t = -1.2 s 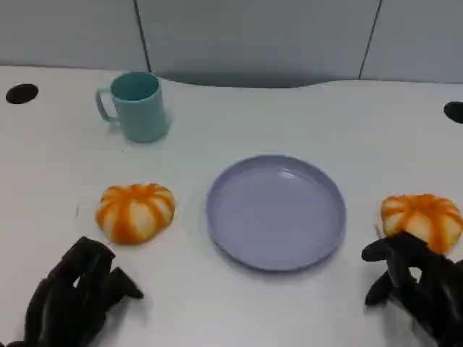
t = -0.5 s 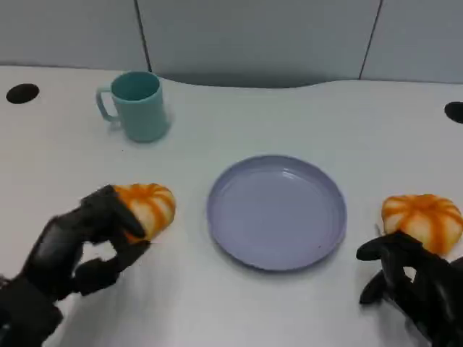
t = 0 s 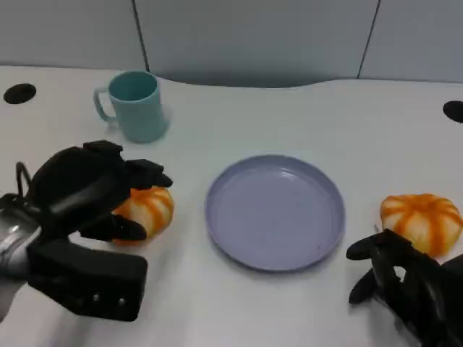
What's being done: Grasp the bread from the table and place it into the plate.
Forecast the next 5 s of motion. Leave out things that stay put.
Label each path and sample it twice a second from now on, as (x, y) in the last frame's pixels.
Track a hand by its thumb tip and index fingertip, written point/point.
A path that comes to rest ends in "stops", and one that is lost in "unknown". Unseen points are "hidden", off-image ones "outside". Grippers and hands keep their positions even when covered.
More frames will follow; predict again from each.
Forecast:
orange striped bread bun: (135, 213) (135, 213) (135, 212) (136, 203) (140, 173) (186, 132) (228, 141) (249, 184) (265, 218) stops
left black robot hand: (143, 233)/(170, 183) (143, 229)/(174, 168) (146, 228)/(170, 183) (151, 222)/(168, 189) (159, 193)/(170, 166) (209, 154)/(213, 122) (248, 157)/(262, 117) (265, 184)/(298, 139) (277, 196)/(321, 138) (254, 162)/(270, 80) (184, 180)/(160, 146)
right black robot hand: (352, 301)/(349, 254) (350, 301)/(347, 254) (352, 303)/(349, 255) (353, 302)/(350, 255) (353, 301)/(350, 254) (354, 300)/(351, 252) (351, 299)/(347, 252) (344, 300)/(340, 253) (340, 300)/(334, 254) (345, 301)/(340, 254) (351, 301)/(347, 254)

